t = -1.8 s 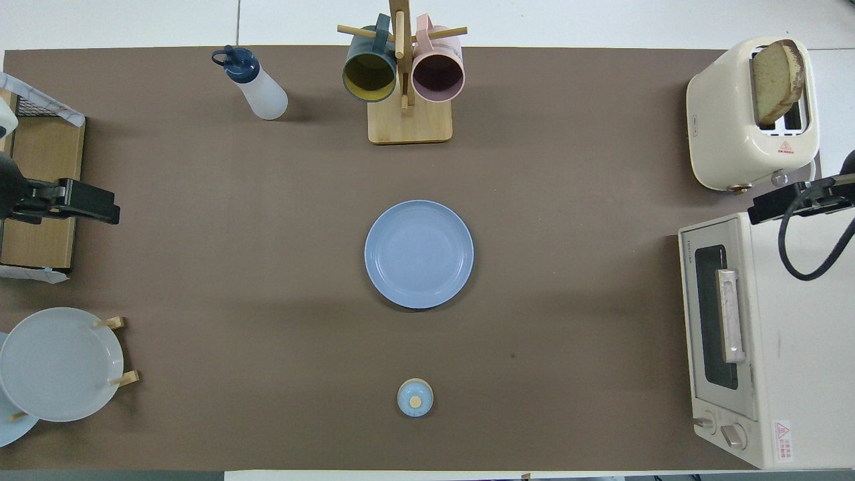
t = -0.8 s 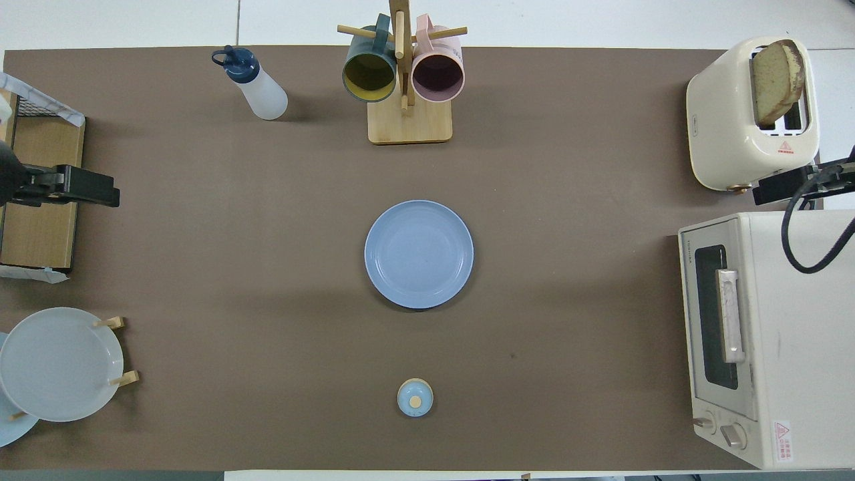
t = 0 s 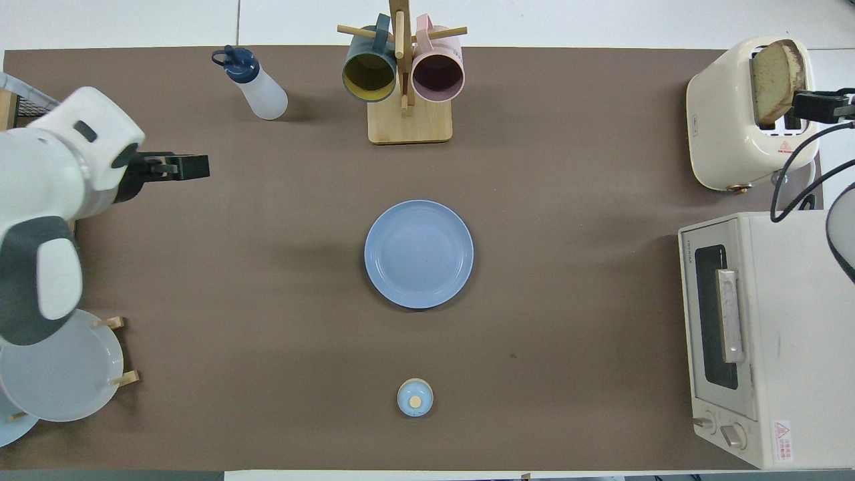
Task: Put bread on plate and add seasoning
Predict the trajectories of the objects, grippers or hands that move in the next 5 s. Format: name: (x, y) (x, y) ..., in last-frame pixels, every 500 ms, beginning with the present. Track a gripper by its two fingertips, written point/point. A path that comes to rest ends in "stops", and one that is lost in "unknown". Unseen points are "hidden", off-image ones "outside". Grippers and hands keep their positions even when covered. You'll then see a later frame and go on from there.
slice of bread: (775, 84) (775, 84) (773, 86) (776, 86) (744, 90) (621, 151) (507, 231) (417, 252) (398, 254) (410, 250) (424, 246)
robot's left gripper: (201, 161)/(140, 160) (281, 162)/(234, 161) (269, 117)/(221, 117) (287, 106)/(240, 107) (286, 97)/(239, 99) (283, 88)/(236, 91) (279, 84)/(231, 88) (274, 78)/(227, 82) (276, 78)/(229, 83) (263, 75)/(239, 78) (255, 76)/(233, 76)
robot's right gripper: outside/(801, 95) (810, 74)/(749, 78) (799, 67)/(786, 70) (796, 74)/(791, 75) (799, 41)/(793, 45) (640, 112)/(635, 115) (505, 204)/(500, 204) (430, 234)/(426, 233) (406, 240)/(402, 240) (419, 243)/(415, 242) (448, 240)/(444, 239)

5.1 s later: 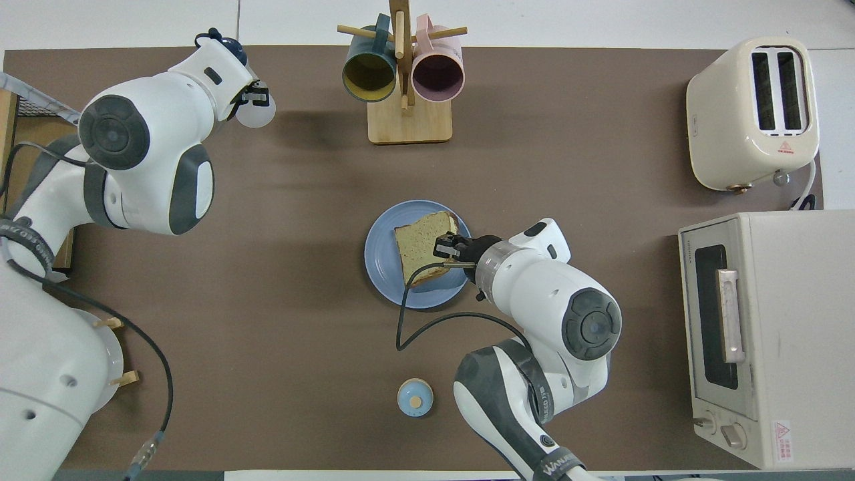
seasoning bottle with blue cap: (242, 83) (251, 186) (237, 259) (247, 291) (256, 315) stops
robot's left gripper: (254, 82)/(232, 81) (263, 199)/(242, 182) (231, 282)/(220, 256) (244, 334)/(237, 307) (252, 338)/(246, 311) stops
robot's right gripper: (451, 239)/(447, 238) (466, 242)/(463, 241) (484, 240)/(449, 232) (478, 246)/(425, 242) (416, 285)/(356, 275) (328, 326)/(287, 326) (316, 299)/(284, 299) (301, 302)/(271, 303) (292, 301)/(284, 301) (289, 292)/(286, 292) (308, 288)/(282, 281)

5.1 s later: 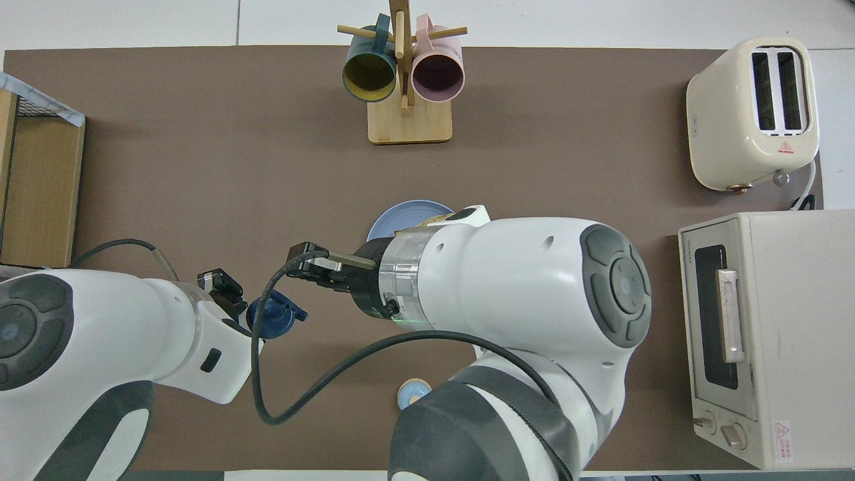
seasoning bottle with blue cap: (262, 315) (259, 309) (264, 289) hidden (320, 273) (331, 260) (348, 247) (361, 231) (357, 219) (384, 239) (344, 212)
robot's left gripper: (256, 338)/(250, 311) (248, 327)/(240, 301) (250, 301)/(241, 275) (284, 297)/(278, 272) (315, 283)/(313, 259) (319, 255)/(318, 231) (347, 247)/(350, 224) (357, 238)/(362, 216) (337, 220)/(342, 199) (370, 243)/(377, 222) (325, 215)/(329, 194)
robot's right gripper: (329, 284)/(292, 273) (537, 236)/(472, 228) (768, 214)/(694, 206) (771, 214)/(698, 209) (787, 205)/(714, 205) (802, 208)/(729, 210) stops

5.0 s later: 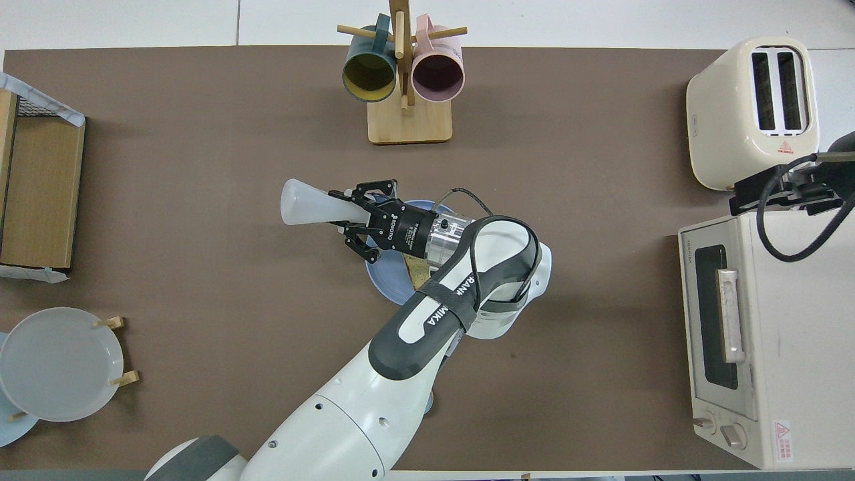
seasoning bottle with blue cap: (343, 211) (376, 248) (350, 246) hidden (218, 119) (229, 109) (255, 111) (259, 113) (252, 111) stops
robot's left gripper: (325, 215)/(329, 194) (359, 250)/(364, 228) (292, 244)/(283, 218) (227, 194)/(201, 175) (221, 115)/(194, 108) (244, 109)/(220, 104) (269, 115)/(247, 111) (274, 114)/(254, 110) (260, 109)/(242, 105) (265, 109)/(239, 103) (270, 116)/(223, 105)

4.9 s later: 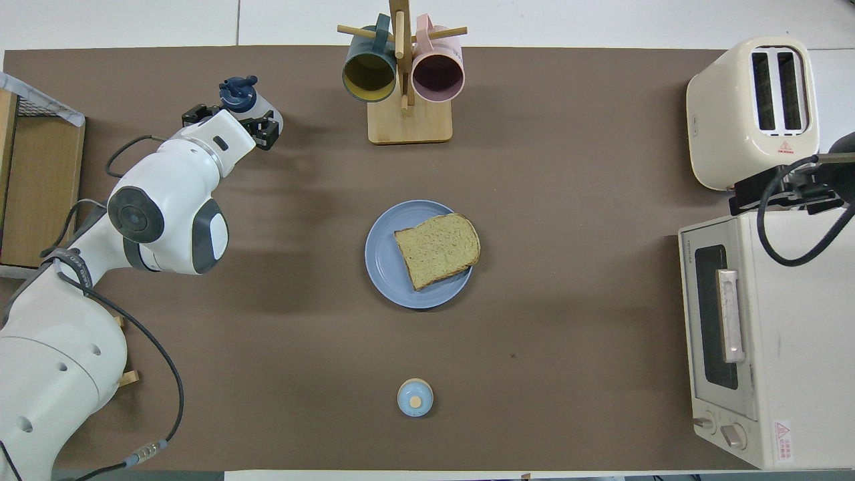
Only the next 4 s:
robot's left gripper: (270, 115)/(222, 105) (272, 134)/(225, 123) (329, 184)/(281, 173) (291, 180)/(228, 172) (139, 212)/(71, 196) (76, 229)/(3, 211) (66, 227)/outside (37, 225)/outside (85, 230)/(13, 223)

